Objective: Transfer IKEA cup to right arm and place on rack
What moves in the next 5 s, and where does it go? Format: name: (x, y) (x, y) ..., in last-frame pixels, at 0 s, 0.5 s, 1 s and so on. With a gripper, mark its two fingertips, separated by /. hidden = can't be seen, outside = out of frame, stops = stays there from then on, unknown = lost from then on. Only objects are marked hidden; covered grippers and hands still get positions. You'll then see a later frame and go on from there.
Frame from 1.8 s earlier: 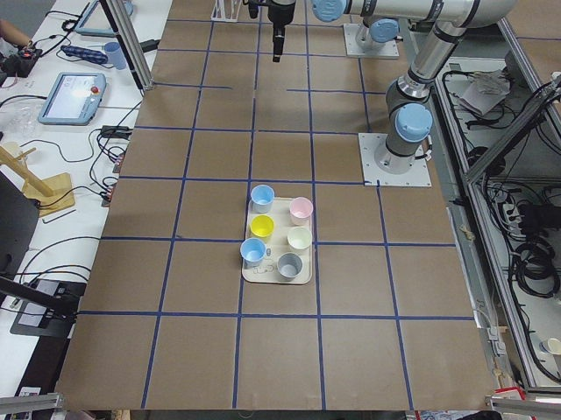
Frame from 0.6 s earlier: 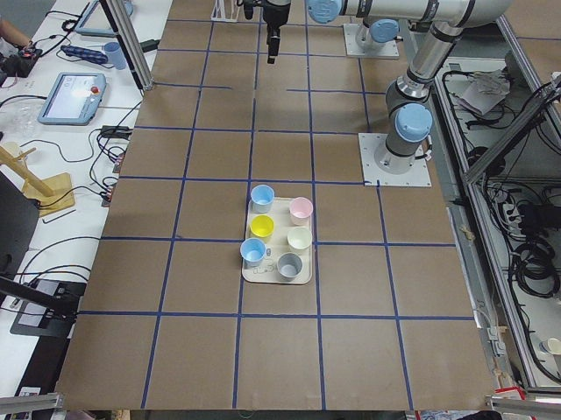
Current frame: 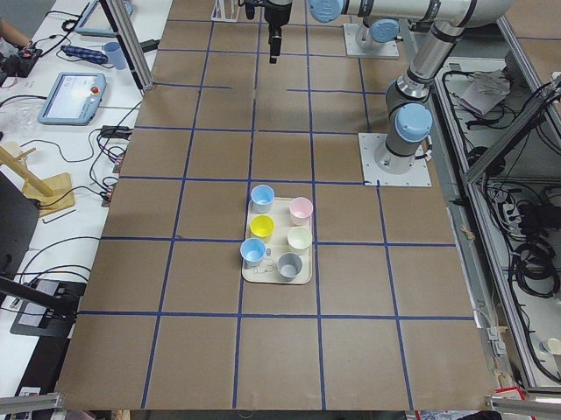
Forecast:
robot's left gripper: (273, 63)/(272, 46) (273, 64)/(272, 46) (270, 66)/(269, 48) (261, 90)/(263, 71) (256, 140)/(264, 119) (249, 192)/(260, 169) (253, 239)/(261, 213) (243, 262)/(252, 235) (246, 271)/(254, 244) (250, 273)/(257, 247) (252, 269)/(256, 254)
robot's right gripper: outside outside outside outside outside outside outside outside/(265, 0) outside/(264, 3) outside outside

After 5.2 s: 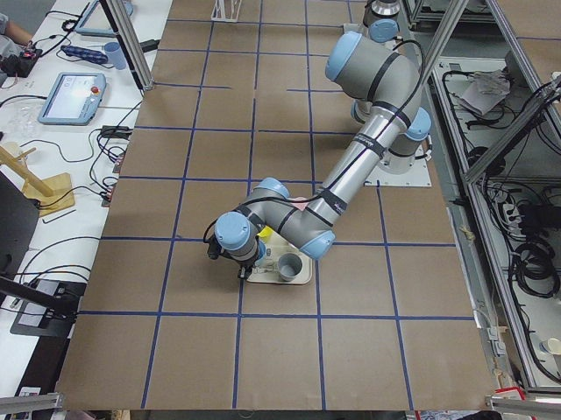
light blue cup: (253, 252) (254, 235) (254, 218) (257, 157) (259, 108) hidden hidden hidden hidden hidden hidden
robot's left gripper: (253, 265)/(255, 259) (252, 262)/(252, 261) (252, 237)/(252, 236) (257, 172)/(258, 172) (258, 101)/(258, 100) (255, 46)/(255, 45) (254, 8)/(254, 7) (259, 2)/(259, 1) outside outside outside
robot's right gripper: outside outside outside outside outside/(268, 3) outside/(269, 2) outside/(270, 2) outside outside stops

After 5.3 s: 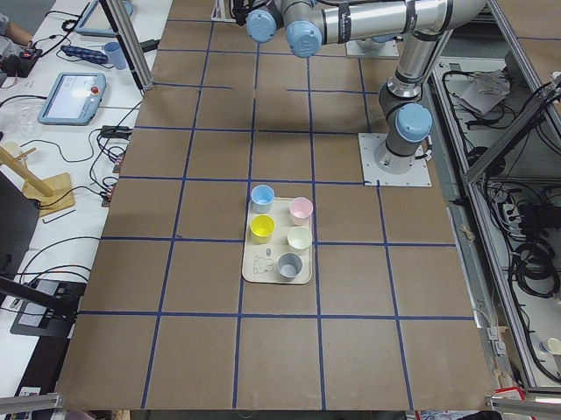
robot's left gripper: outside (271, 5)/outside (269, 7)/outside (270, 34)/(262, 5) (262, 57)/(260, 34) (252, 63)/(253, 45) (261, 63)/(258, 45) (263, 57)/(260, 39) stops

